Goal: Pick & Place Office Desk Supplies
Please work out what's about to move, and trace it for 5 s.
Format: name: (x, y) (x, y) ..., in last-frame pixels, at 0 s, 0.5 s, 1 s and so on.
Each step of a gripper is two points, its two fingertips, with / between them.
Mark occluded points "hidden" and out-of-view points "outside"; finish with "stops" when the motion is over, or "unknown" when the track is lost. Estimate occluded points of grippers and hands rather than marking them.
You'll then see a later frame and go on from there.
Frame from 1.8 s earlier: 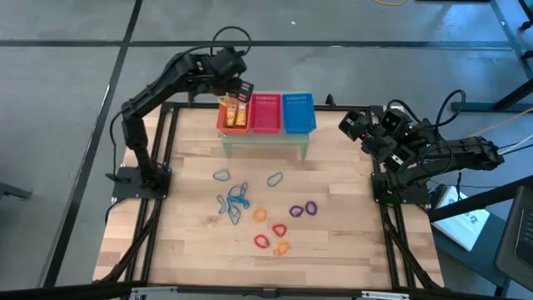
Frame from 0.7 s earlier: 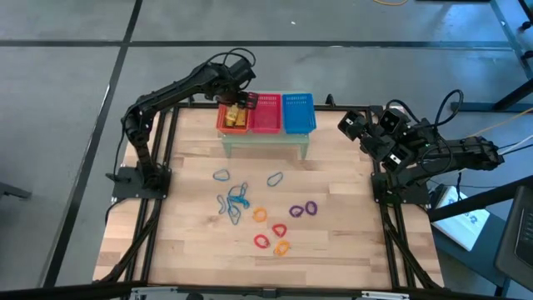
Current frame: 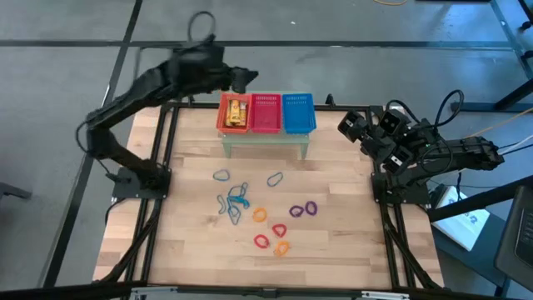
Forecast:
robot's left gripper: (250, 71)/(259, 74) (284, 156)/(292, 168) (301, 203)/(311, 213) (283, 223)/(294, 231) (261, 242)/(271, 250) (278, 272)/(282, 281) (282, 254)/(282, 260) (254, 213)/(255, 218) (230, 199)/(233, 204) (230, 212)/(233, 217) (233, 217)/(236, 222)
robot's right gripper: (362, 142)/(348, 131) (350, 158)/(336, 149) (343, 185)/(329, 176) (326, 220)/(319, 210) (310, 215)/(311, 205) (304, 216)/(309, 211) (327, 206)/(336, 201) (318, 208)/(326, 204) (313, 203)/(322, 199) (312, 205)/(321, 201) (311, 208)/(320, 203)

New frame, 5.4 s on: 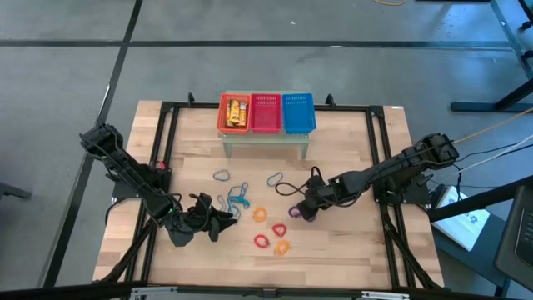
purple hair tie: (310, 215) hidden hidden hidden (290, 212) (273, 190) (262, 162) (262, 139) (263, 117) stops
robot's right gripper: (305, 207)/(313, 203) (309, 211)/(317, 206) (311, 212)/(319, 207) (317, 207)/(318, 207) (306, 210)/(307, 209) (276, 198)/(277, 197) (265, 136)/(266, 136) (270, 113)/(271, 113) (268, 109)/(269, 109) (261, 109)/(268, 106) (256, 162)/(258, 154)

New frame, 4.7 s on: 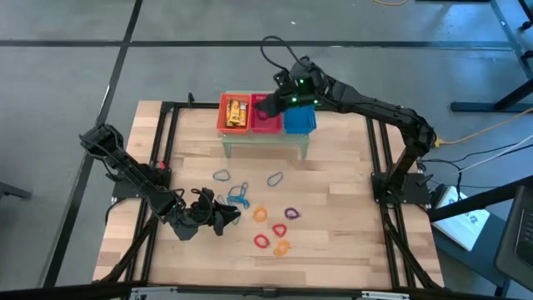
purple hair tie: (291, 213) (291, 213) (291, 213) (291, 213) hidden hidden hidden hidden (279, 211) (267, 205) (255, 183)
robot's right gripper: (251, 109)/(256, 107) (281, 195)/(283, 185) (295, 218)/(299, 208) (295, 216)/(299, 208) (293, 220)/(297, 211) (292, 221)/(296, 213) (293, 215)/(296, 209) (295, 212)/(295, 211) (293, 216)/(294, 215) (270, 213)/(271, 212) (254, 192)/(255, 190)

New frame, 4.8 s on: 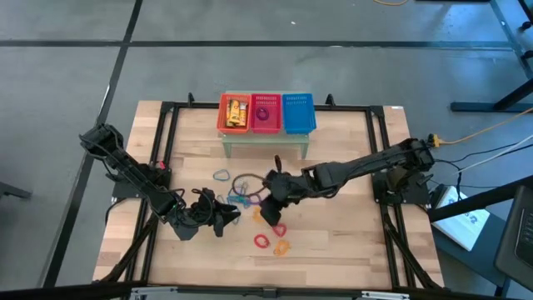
purple hair tie: (255, 198) (254, 161) (253, 124) (261, 102) (264, 102) (261, 110) stops
robot's left gripper: (238, 208)/(241, 214) (238, 209)/(241, 214) (238, 209)/(241, 214) (238, 209)/(241, 214) (238, 209)/(241, 214) (238, 209)/(241, 214) (238, 208)/(241, 213) (246, 212)/(249, 220) (246, 207)/(250, 215) (254, 211)/(258, 220) (255, 202)/(260, 210)
robot's right gripper: (261, 204)/(262, 202) (247, 168)/(248, 166) (251, 131)/(253, 130) (267, 109)/(268, 109) (270, 108)/(271, 108) (266, 108)/(273, 105) (254, 125)/(261, 121) (241, 192)/(244, 184) (242, 201)/(243, 190) (246, 205)/(247, 193) (246, 205)/(247, 193)

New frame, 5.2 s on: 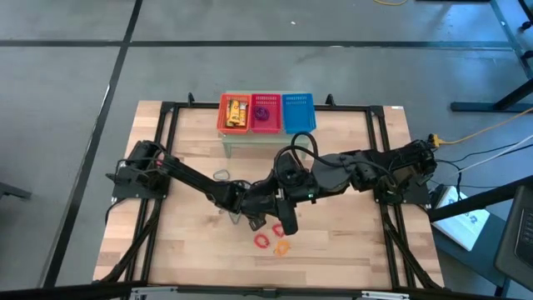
orange hair tie: hidden hidden hidden (273, 218) hidden (259, 176) (264, 147) (261, 118) (263, 114) (264, 111) (266, 109)
robot's left gripper: (255, 203)/(260, 211) (254, 207)/(259, 215) (261, 216)/(262, 217) (270, 218)/(271, 219) (276, 195)/(277, 196) (259, 170)/(259, 171) (263, 142)/(264, 143) (261, 112)/(262, 113) (270, 112)/(271, 113) (275, 112)/(276, 113) (264, 103)/(265, 104)
robot's right gripper: (246, 205)/(247, 193) (246, 205)/(247, 193) (246, 205)/(247, 193) (247, 207)/(247, 195) (246, 207)/(246, 193) (312, 175)/(307, 157) (337, 153)/(340, 139) (342, 157)/(347, 144) (357, 185)/(353, 171) (384, 199)/(372, 184) (372, 183)/(364, 170)

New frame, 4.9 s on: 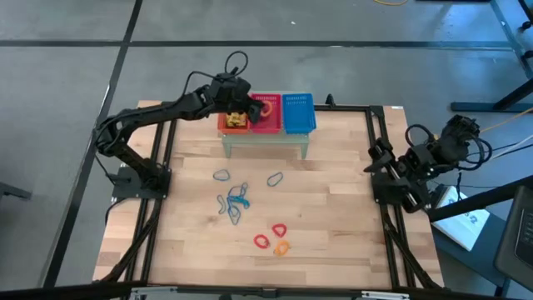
red hair tie: (261, 241) (261, 241) (261, 241) (261, 241) (261, 241) (261, 241) hidden hidden hidden (276, 234) (295, 225)
robot's left gripper: (265, 105)/(266, 106) (262, 102)/(266, 106) (276, 117)/(280, 125) (268, 185)/(272, 195) (262, 227)/(264, 241) (260, 228)/(262, 241) (260, 224)/(262, 236) (261, 229)/(263, 241) (259, 227)/(261, 238) (266, 237)/(266, 238) (293, 225)/(294, 226)
robot's right gripper: (373, 185)/(364, 171) (369, 178)/(362, 164) (367, 176)/(361, 163) (371, 182)/(362, 168) (371, 184)/(362, 171) (363, 190)/(355, 177) (362, 192)/(354, 178) (358, 187)/(351, 174) stops

